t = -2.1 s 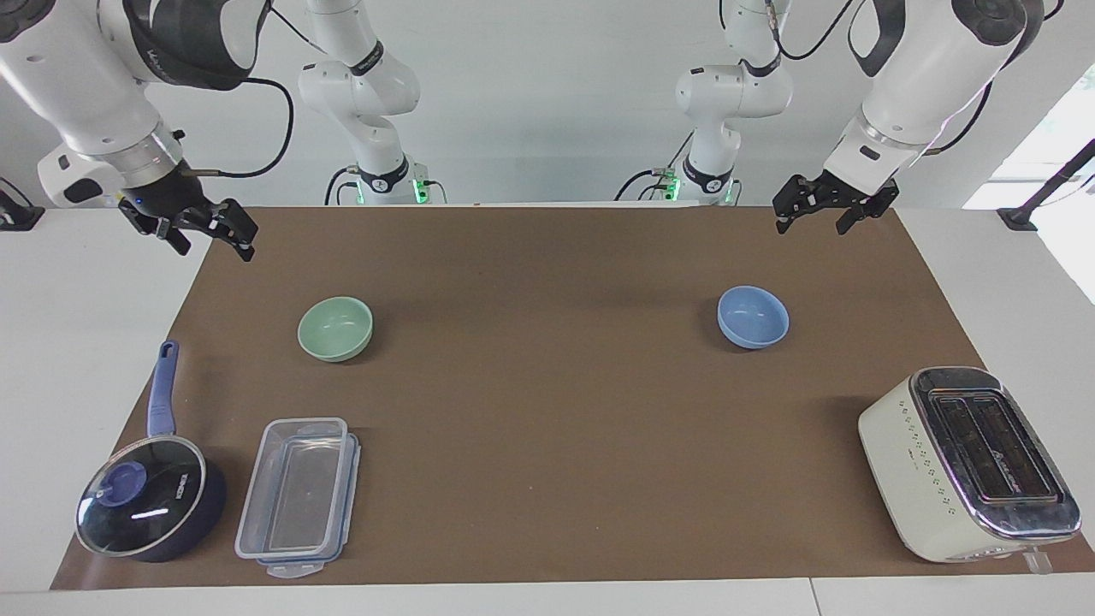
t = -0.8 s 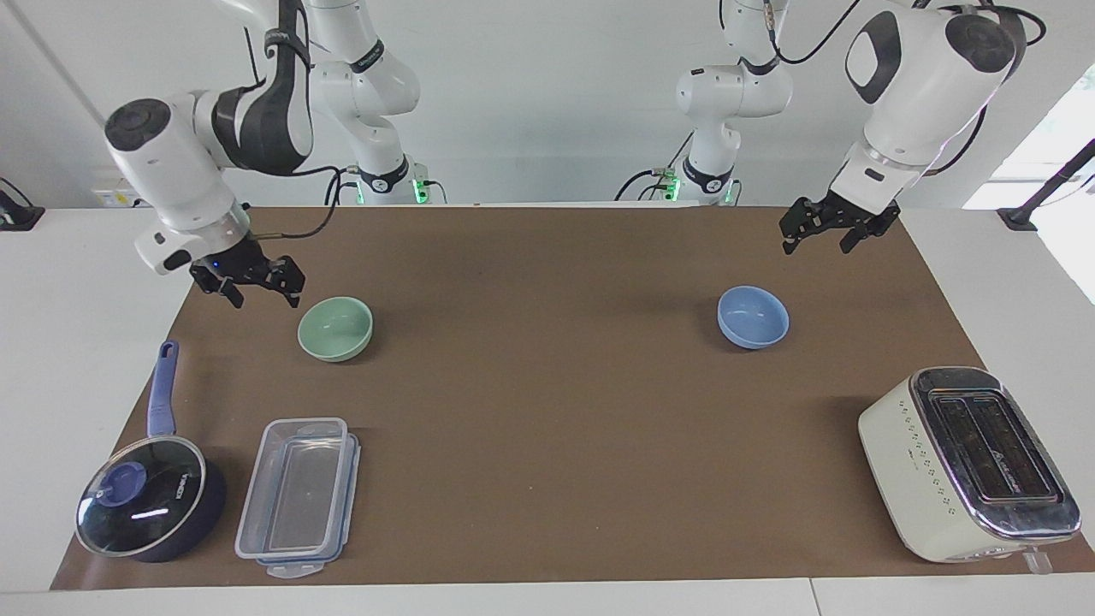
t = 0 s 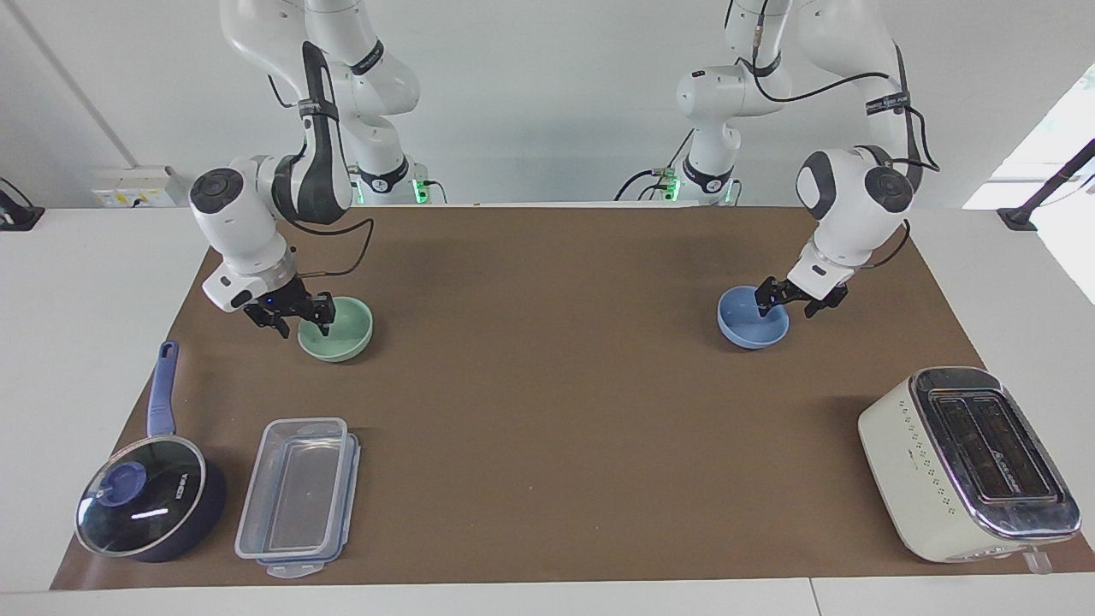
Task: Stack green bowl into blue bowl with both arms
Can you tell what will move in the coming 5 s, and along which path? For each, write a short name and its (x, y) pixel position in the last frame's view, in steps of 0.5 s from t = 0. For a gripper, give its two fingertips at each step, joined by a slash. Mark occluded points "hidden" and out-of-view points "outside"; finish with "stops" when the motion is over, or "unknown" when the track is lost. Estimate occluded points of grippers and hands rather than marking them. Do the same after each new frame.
green bowl: (335, 329) (335, 329) (335, 329) (339, 326) (339, 320) (331, 293) (351, 274) (424, 261) (513, 266) (557, 283) (571, 287)
blue bowl: (753, 317) (753, 317) (751, 317) (707, 309) (583, 298) (575, 310) stops
robot's left gripper: (764, 313)/(807, 313) (764, 316)/(797, 316) (772, 317)/(782, 317) (773, 310)/(776, 310) (617, 305)/(620, 305) (602, 318)/(604, 318) (596, 320)/(609, 322) (600, 294)/(647, 302) (772, 274)/(827, 279) (806, 235)/(866, 237) (802, 251)/(859, 250)
robot's right gripper: (288, 335)/(324, 333) (289, 334)/(325, 331) (296, 332)/(326, 330) (311, 333)/(314, 332) (305, 326)/(307, 326) (292, 302)/(295, 301) (320, 277)/(323, 276) (377, 269)/(379, 268) (486, 270)/(489, 269) (522, 288)/(524, 288) (539, 291)/(541, 291)

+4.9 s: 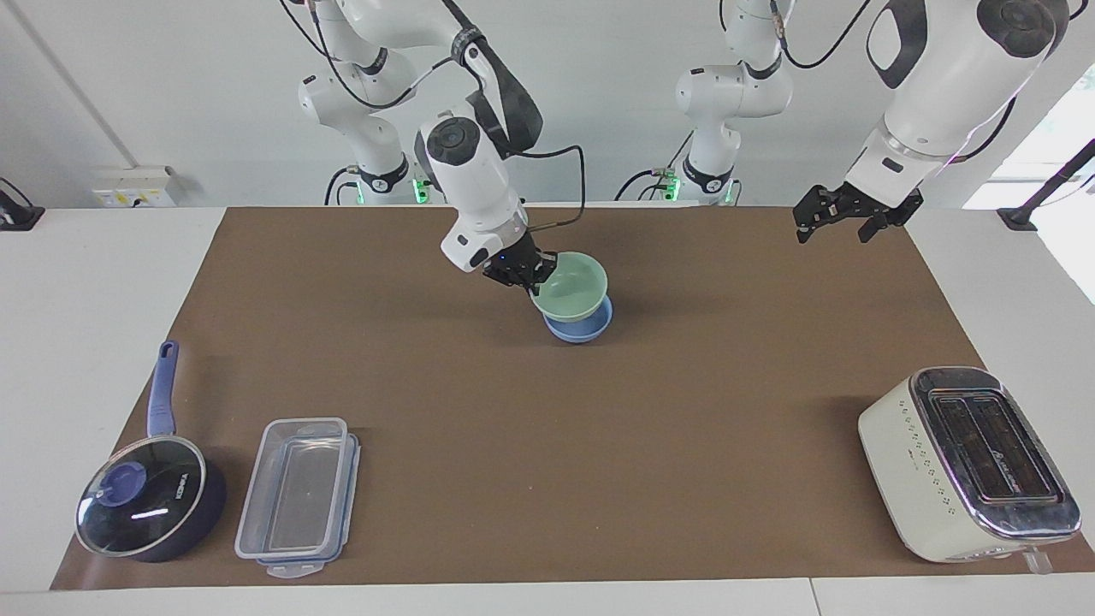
green bowl: (568, 286) (578, 289) (581, 292) (578, 298) stops
robot's left gripper: (804, 240)/(862, 238) (793, 250)/(850, 249) (790, 235)/(848, 234) (789, 231)/(846, 231) stops
robot's right gripper: (533, 293)/(535, 293) (545, 295)/(547, 295) (549, 298)/(551, 298) (546, 304)/(548, 304) (545, 305)/(548, 305) (538, 306)/(553, 305) (532, 307)/(560, 305) (430, 298)/(478, 299) (273, 262)/(332, 266) (228, 234)/(290, 237) (223, 228)/(284, 231)

